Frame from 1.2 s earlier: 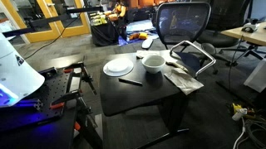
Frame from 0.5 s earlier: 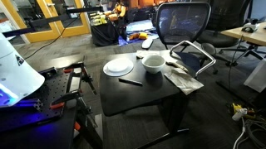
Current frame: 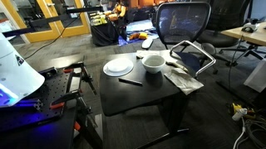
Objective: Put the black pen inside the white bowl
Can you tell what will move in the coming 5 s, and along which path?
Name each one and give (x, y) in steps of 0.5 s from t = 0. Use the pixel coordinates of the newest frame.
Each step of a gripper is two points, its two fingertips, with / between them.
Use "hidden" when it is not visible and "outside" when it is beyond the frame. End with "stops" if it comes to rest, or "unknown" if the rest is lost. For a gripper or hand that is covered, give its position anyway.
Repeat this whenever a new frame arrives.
gripper: outside (120, 7)/(122, 3) (120, 42)/(128, 33) (117, 64)/(126, 55) (118, 76)/(128, 67) (122, 82)/(132, 73) (125, 83)/(135, 74) (127, 85)/(137, 76) (129, 86)/(136, 80) (134, 82)/(135, 81) (136, 82)/(138, 81)

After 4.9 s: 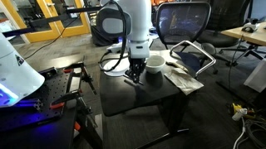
black pen: (133, 80) (139, 71) (142, 57) (146, 43) (148, 38) (149, 43) (151, 48) (155, 52) (158, 56) (160, 59) (158, 61)
gripper: (136, 82)/(137, 81) (141, 74)/(143, 72) (144, 55)/(146, 54) (148, 44)/(149, 43) (152, 39)/(153, 38) (152, 44)/(153, 43) (153, 50)/(155, 49) (159, 55)/(160, 55) (162, 57)/(163, 57) (163, 58)/(164, 58) (161, 59)/(167, 55)

